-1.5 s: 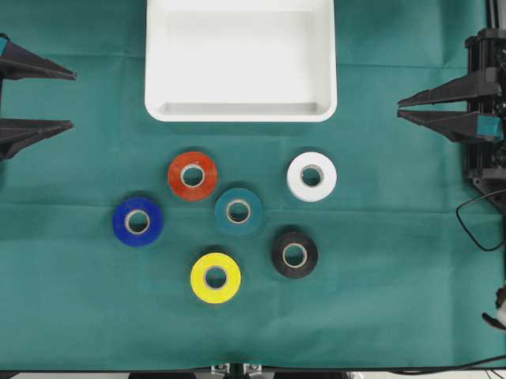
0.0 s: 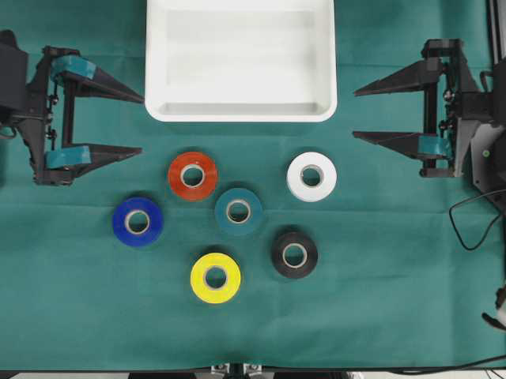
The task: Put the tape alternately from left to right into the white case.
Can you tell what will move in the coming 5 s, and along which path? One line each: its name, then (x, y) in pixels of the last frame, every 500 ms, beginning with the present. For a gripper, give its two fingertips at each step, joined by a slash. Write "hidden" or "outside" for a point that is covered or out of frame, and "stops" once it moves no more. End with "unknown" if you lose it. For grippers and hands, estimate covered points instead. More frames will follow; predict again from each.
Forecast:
robot's left gripper: (142, 108)/(139, 150) (159, 118)/(157, 158) (168, 129)/(166, 166) (172, 131)/(170, 168) stops
robot's right gripper: (360, 138)/(359, 90) (332, 144)/(333, 101) (313, 151)/(314, 109) (306, 154)/(308, 114) (307, 155)/(309, 115) (313, 174)/(314, 135) (317, 192)/(316, 153) (317, 233)/(315, 193) (304, 250)/(303, 211) (295, 253)/(295, 215) (294, 255)/(294, 219)

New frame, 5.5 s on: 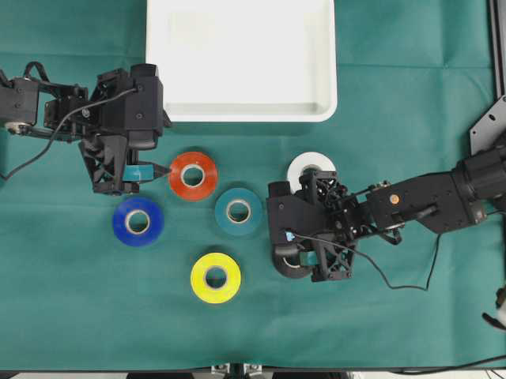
black tape roll: (295, 255) (296, 253) (292, 254) (290, 240) (267, 158) (246, 101) (242, 82) (242, 83) stops
robot's right gripper: (291, 256)/(292, 220) (290, 246)/(290, 232) (286, 246)/(286, 231) (288, 237)/(288, 222) (263, 155)/(265, 140) (242, 85)/(246, 71) (240, 71)/(245, 58) (240, 72)/(244, 59) (236, 83)/(247, 47) (234, 81)/(245, 45) (246, 120)/(253, 80)

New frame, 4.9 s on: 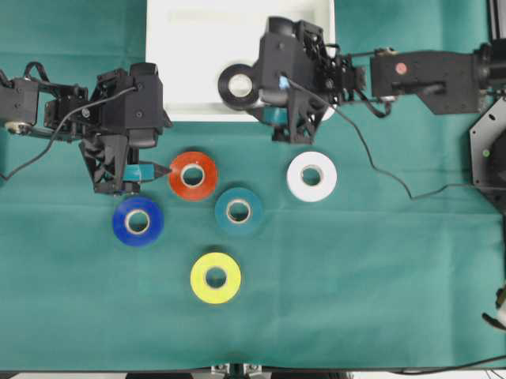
robot's left gripper: (171, 132)/(170, 168) (171, 132)/(170, 168) (171, 135)/(170, 172) (168, 141)/(172, 174) (166, 147)/(179, 175) (170, 144)/(187, 169) (175, 146)/(192, 172) (180, 149)/(197, 174) (178, 149)/(195, 175) (175, 150)/(191, 176) (184, 163)/(185, 165)
robot's right gripper: (244, 110)/(252, 71) (262, 170)/(262, 129) (284, 197)/(279, 155) (286, 198)/(280, 156) (286, 198)/(280, 156) (287, 197)/(281, 156) (292, 197)/(287, 157) stops

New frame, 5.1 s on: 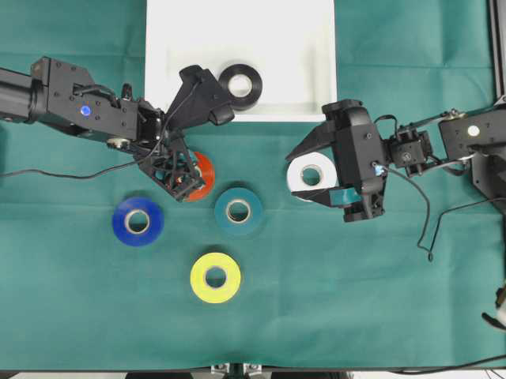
red tape roll: (190, 176) (191, 176) (188, 159) (188, 117) (188, 78) (191, 74) (191, 76) (192, 82) stops
robot's left gripper: (184, 163)/(185, 166) (184, 162)/(186, 164) (179, 149)/(180, 152) (181, 101)/(183, 104) (181, 65)/(183, 68) (185, 61)/(187, 64) (183, 61)/(189, 71) (172, 49)/(194, 90) (181, 74)/(197, 119) (181, 128)/(185, 178) (184, 158)/(179, 209)

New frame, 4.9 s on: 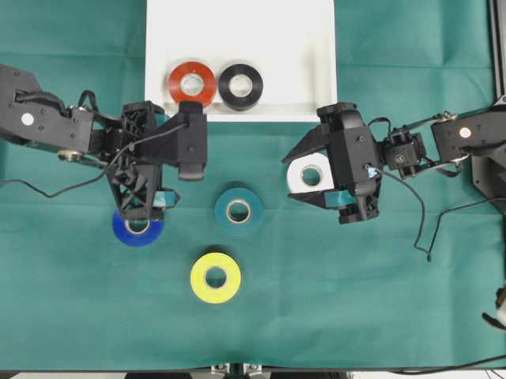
white tape roll: (311, 177) (311, 177) (311, 177) (311, 177) (311, 177) (311, 177) (311, 177) (311, 175) (306, 171) (303, 159) (301, 86)
robot's left gripper: (181, 153)/(179, 203) (190, 163)/(184, 214) stops
robot's right gripper: (292, 200)/(286, 160) (290, 200)/(284, 161) (287, 201)/(282, 161) (312, 208)/(312, 171) (314, 213)/(315, 177) (312, 210)/(314, 174) (309, 209)/(312, 176) (308, 200)/(309, 184) (304, 199)/(305, 183) (302, 192)/(302, 174) (293, 113)/(297, 96)

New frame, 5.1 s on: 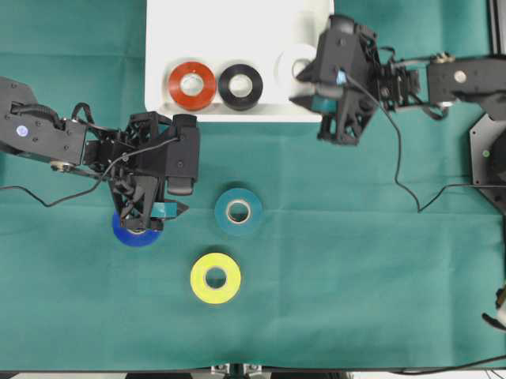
white tape roll: (300, 70) (298, 34) (292, 29) (288, 34) stops
robot's left gripper: (191, 162)/(186, 212) (191, 162)/(186, 213) (191, 162)/(186, 213) (191, 162)/(186, 213) (191, 162)/(186, 213) (191, 162)/(186, 213) (191, 162)/(186, 213) (191, 162)/(186, 213) (193, 172)/(192, 222) (191, 217)/(199, 266) (201, 226)/(215, 275)
robot's right gripper: (292, 98)/(297, 82) (287, 55)/(294, 41) (281, 52)/(288, 39) (275, 62)/(293, 26) (270, 68)/(286, 31) (275, 115)/(284, 72) (290, 164)/(290, 119) (301, 194)/(296, 148) (301, 194)/(296, 148) (304, 194)/(299, 149) (310, 195)/(305, 151)

